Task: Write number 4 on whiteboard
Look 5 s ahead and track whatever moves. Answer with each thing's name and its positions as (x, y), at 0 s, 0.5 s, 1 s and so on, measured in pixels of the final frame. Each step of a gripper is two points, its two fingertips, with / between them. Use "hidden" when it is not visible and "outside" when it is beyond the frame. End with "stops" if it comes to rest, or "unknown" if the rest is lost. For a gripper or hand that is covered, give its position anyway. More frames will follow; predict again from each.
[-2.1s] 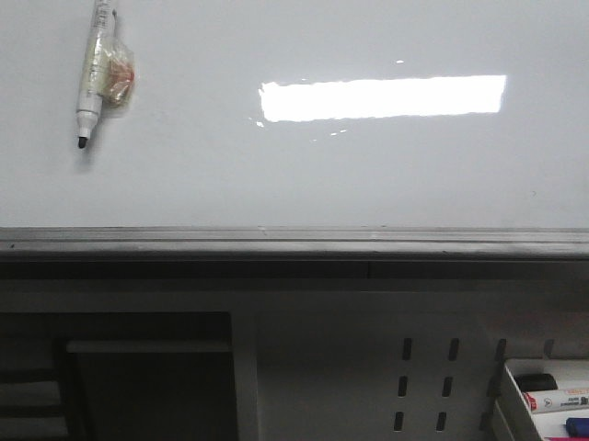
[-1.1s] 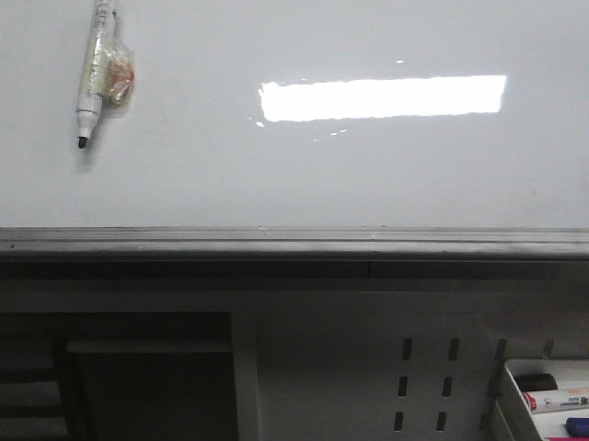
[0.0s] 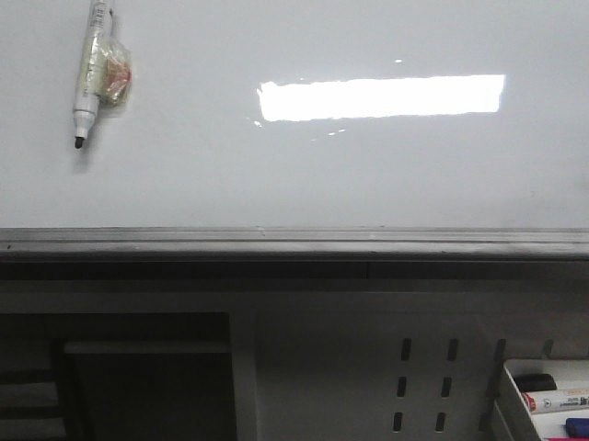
white marker with taped red magnet: (100, 68) (100, 68) (100, 68) (102, 67) (110, 67) (190, 98) (270, 110) (311, 96) (308, 92) (327, 77) (345, 62)
robot's left gripper: outside outside outside (87, 52)/(121, 32) (110, 50)/(118, 45) (177, 51)/(183, 54) (293, 107)/(300, 118) (305, 73)/(313, 82) (303, 67)/(311, 76) (298, 59)/(314, 77) outside
robot's right gripper: outside outside outside outside outside outside outside/(497, 3) outside/(365, 34) (356, 17)/(364, 33) (355, 15)/(362, 30) outside/(423, 2)

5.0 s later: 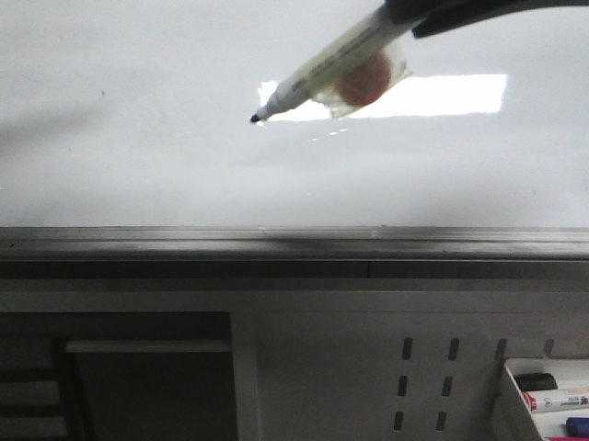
white marker with taped red magnet: (345, 62) (313, 17) (330, 25) (381, 54) (364, 77) (329, 99) (297, 79) (277, 55) (273, 54) (274, 59) (179, 41)
robot's left gripper: outside outside outside outside outside outside outside outside (245, 20)/(282, 30) (266, 30)/(277, 35) (235, 13)/(245, 15)
robot's right gripper: outside/(423, 2) outside (313, 1)/(325, 3) (379, 28)/(391, 29) outside (350, 65)/(362, 67) (359, 4)/(370, 13) outside outside outside outside

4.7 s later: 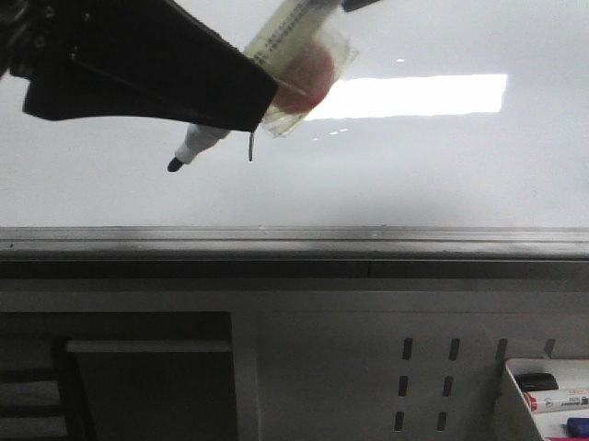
white marker with taped red magnet: (275, 61) (114, 28) (15, 14) (55, 44) (69, 55) (70, 58) (73, 60) stops
robot's left gripper: (270, 32)/(279, 37) outside outside (84, 45)/(98, 47) (60, 51)/(73, 50) (75, 49)/(99, 48) (62, 54)/(123, 54) outside outside outside outside

